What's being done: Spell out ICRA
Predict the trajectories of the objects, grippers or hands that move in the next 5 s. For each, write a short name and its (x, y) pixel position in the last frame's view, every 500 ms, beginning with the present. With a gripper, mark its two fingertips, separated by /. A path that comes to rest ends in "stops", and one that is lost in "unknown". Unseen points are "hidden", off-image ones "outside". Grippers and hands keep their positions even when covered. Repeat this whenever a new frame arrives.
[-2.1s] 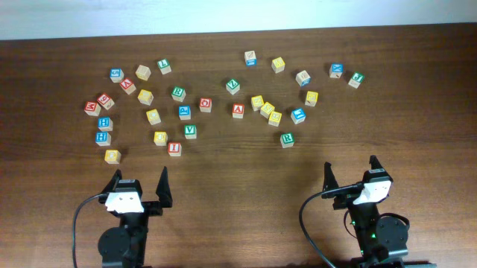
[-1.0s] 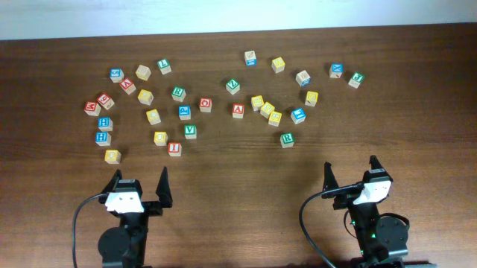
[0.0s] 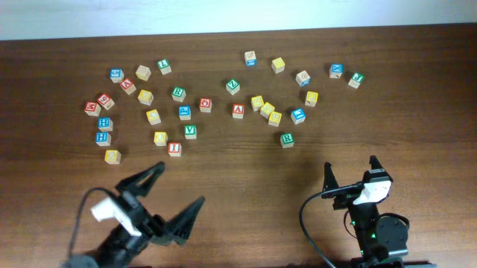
red letter I block: (174, 150) hidden hidden hidden (174, 150) (174, 150) hidden (182, 148) (187, 147) hidden hidden
robot's left gripper: (163, 162)/(197, 192) (139, 143)/(178, 144) (152, 167)/(187, 161) (159, 156)/(192, 154) (166, 149)/(188, 147) (169, 147)/(188, 145) (174, 148)/(184, 148) (179, 146)/(186, 146) (180, 146)/(187, 145) (217, 177)/(224, 176) (215, 180)/(221, 180)

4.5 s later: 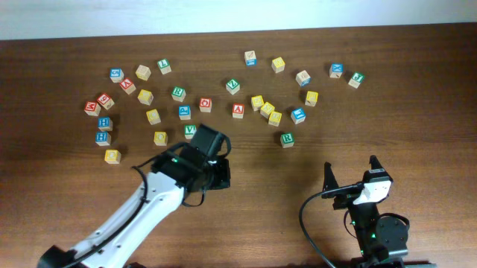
robot's left gripper: (217, 177)/(224, 176) (215, 180)/(221, 180) (212, 180)/(226, 178) (183, 134)/(210, 127) (142, 157)/(178, 144) (160, 158)/(196, 150) (134, 134)/(168, 124) (134, 126)/(165, 111) (121, 87)/(158, 75) (139, 114)/(169, 103) (139, 123)/(171, 113)

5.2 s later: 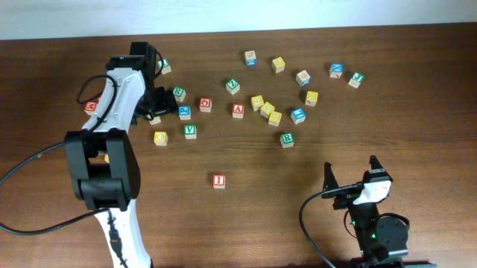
yellow letter C block: (154, 117) (154, 117) (154, 117) (154, 117) (156, 116) (157, 115) (157, 115) (156, 115) (156, 115) (154, 106) (182, 115)
robot's left gripper: (139, 123)/(171, 113) (144, 121)/(166, 114) (150, 124)/(166, 120) (149, 119)/(166, 114) (153, 118)/(164, 115) (151, 114)/(160, 112) (147, 110)/(164, 105) (146, 121)/(162, 116) (153, 118)/(162, 116) (154, 116)/(160, 114) (171, 100)/(177, 97)

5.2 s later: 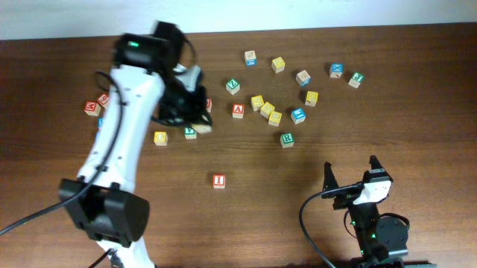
yellow letter C block: (201, 125) (223, 156) (235, 180) hidden hidden (238, 179) (235, 181) stops
robot's left gripper: (202, 126)/(209, 125) (239, 170)/(246, 171) (238, 188)/(244, 188) (230, 182)/(237, 182) (231, 181)/(238, 181) (228, 180)/(236, 180) (228, 182)/(236, 182) (226, 183)/(238, 182) (228, 165)/(240, 164) (185, 117)/(213, 113) (178, 125)/(215, 120)

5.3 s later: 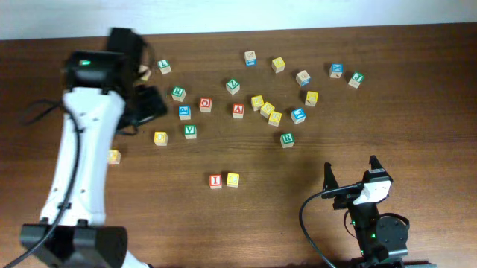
robot's left gripper: (116, 134)/(156, 116) (101, 148)/(141, 127) stops
robot's right gripper: (327, 164)/(365, 159) (302, 180)/(327, 166) (325, 190)/(353, 155) (344, 137)/(392, 111) (306, 110)/(339, 98) (299, 120)/(330, 118) (281, 128)/(311, 120) (278, 138)/(302, 133) (273, 143)/(293, 139) (277, 144)/(289, 141) (274, 141)/(289, 138)

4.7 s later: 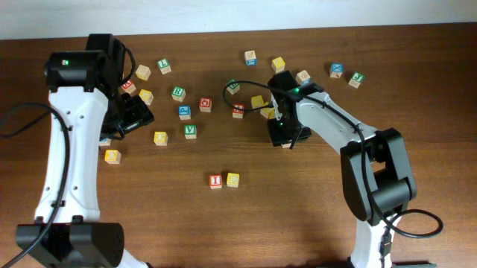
green letter R block: (287, 140) (287, 141) (287, 141) (292, 132) hidden hidden hidden hidden (256, 179) stops
robot's right gripper: (275, 142)/(289, 139) (276, 141)/(287, 138) (282, 147)/(288, 146) (293, 136)/(298, 136) (264, 177)/(270, 177) (255, 184)/(261, 184) (249, 179)/(259, 179) (245, 172)/(258, 170) (255, 122)/(293, 123) (277, 95)/(318, 93) (221, 94)/(251, 95)

